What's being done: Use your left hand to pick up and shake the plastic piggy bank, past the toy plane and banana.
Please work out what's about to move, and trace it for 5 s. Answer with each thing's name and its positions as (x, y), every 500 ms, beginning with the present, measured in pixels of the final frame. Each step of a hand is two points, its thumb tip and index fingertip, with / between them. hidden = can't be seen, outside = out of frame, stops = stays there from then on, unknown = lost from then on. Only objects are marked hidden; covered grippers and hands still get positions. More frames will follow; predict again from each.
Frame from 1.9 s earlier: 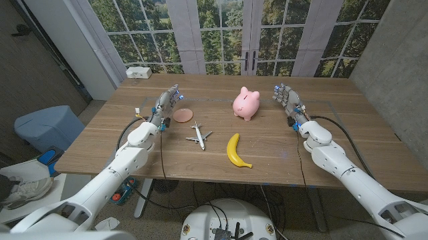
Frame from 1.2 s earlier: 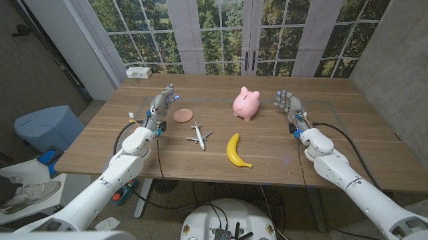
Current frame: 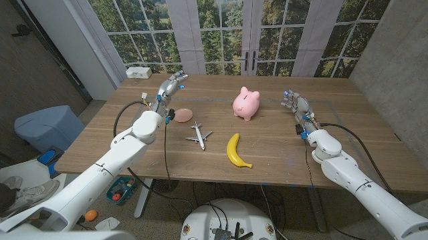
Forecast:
left robot hand: (187, 76)/(182, 71) (197, 73)/(187, 67) (207, 72)/(196, 64) (218, 73)/(204, 63) (226, 75)/(213, 63) (233, 76)/(219, 64) (239, 79)/(223, 67) (242, 84)/(227, 72) (243, 89)/(229, 79) (246, 95)/(231, 85) (249, 98)/(234, 90)
right robot hand: (281, 103)/(286, 93) (283, 103)/(287, 93) (285, 103)/(289, 93) (287, 103)/(291, 93) (290, 103)/(293, 93) (292, 103)/(296, 93) (294, 104)/(298, 94) (296, 105)/(300, 95) (298, 105)/(302, 95) stops

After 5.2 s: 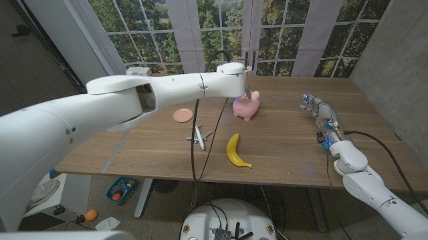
pink piggy bank: (246, 104) (246, 104) (246, 104) (246, 102) (246, 101) (248, 102) (249, 102) (249, 101) (248, 96) (247, 89) (242, 84)
left robot hand: (250, 99)/(235, 91) (253, 102)/(237, 93) (255, 105)/(239, 93) (255, 107)/(240, 92) (255, 110)/(241, 91) (255, 113)/(242, 91) (255, 114)/(242, 91) (255, 114)/(242, 90) (254, 109)/(241, 86) (253, 102)/(238, 80) (248, 96)/(232, 75)

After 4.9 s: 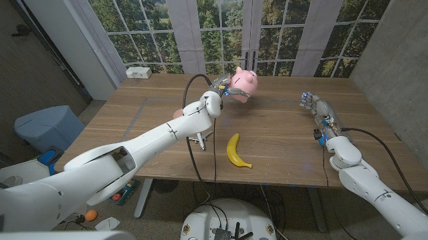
pink piggy bank: (243, 84) (238, 82) (233, 80) (230, 78) (228, 77) (228, 73) (226, 69) (222, 76) (219, 82) (207, 75) (205, 73)
left robot hand: (249, 96)/(233, 76) (244, 94)/(228, 73) (238, 91)/(222, 72) (233, 88)/(218, 71) (229, 85)/(215, 71) (225, 78)/(213, 71) (221, 73)/(211, 68) (221, 82)/(209, 72) (223, 91)/(206, 75) (215, 85)/(194, 69) (214, 83)/(192, 67)
right robot hand: (300, 105)/(304, 95) (295, 104)/(299, 94) (292, 103)/(296, 94) (290, 102)/(294, 93) (287, 101)/(291, 92) (286, 101)/(290, 91) stops

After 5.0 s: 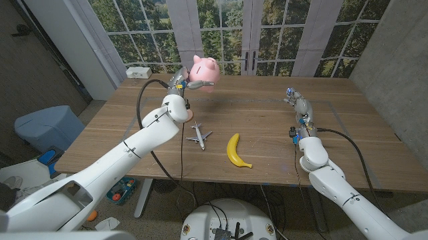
pink piggy bank: (205, 73) (211, 76) (223, 75) (226, 71) (224, 74) (217, 76) (206, 74) (206, 74) (214, 74) (220, 74) (222, 72)
left robot hand: (214, 83)/(192, 67) (218, 84)/(197, 71) (224, 81)/(209, 71) (223, 76)/(211, 69) (223, 79)/(209, 71) (220, 82)/(203, 72) (214, 81)/(192, 71) (213, 81)/(192, 70) (219, 81)/(199, 71) (222, 80)/(205, 71) (222, 78)/(206, 70)

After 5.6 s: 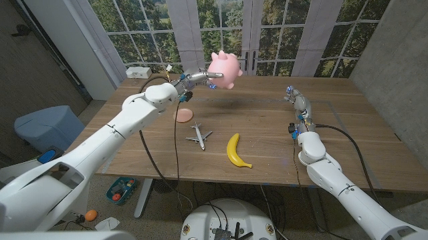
pink piggy bank: (224, 70) (212, 68) (206, 67) (204, 65) (217, 70) (225, 67) (223, 63) (221, 69) (210, 69) (204, 63) (205, 64)
left robot hand: (223, 75)/(208, 68) (217, 77)/(196, 67) (214, 77)/(191, 65) (213, 77)/(190, 64) (221, 78)/(202, 67) (223, 73)/(208, 66) (219, 68)/(207, 63) (221, 75)/(205, 68) (216, 77)/(195, 67) (213, 73)/(189, 62) (213, 74)/(190, 63)

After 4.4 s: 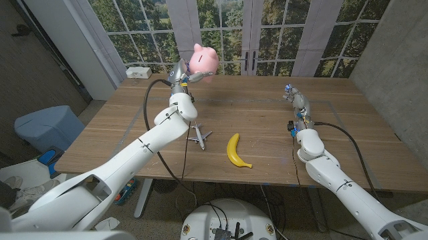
pink piggy bank: (204, 63) (203, 63) (210, 67) (222, 67) (225, 63) (223, 66) (215, 69) (207, 62) (205, 62) (210, 66) (223, 67)
left robot hand: (213, 73)/(189, 62) (213, 73)/(189, 62) (217, 75)/(195, 66) (223, 73)/(205, 66) (222, 69)/(209, 63) (221, 71)/(207, 65) (219, 77)/(199, 67) (213, 73)/(191, 62) (213, 73)/(191, 62) (217, 74)/(195, 65) (223, 73)/(207, 66)

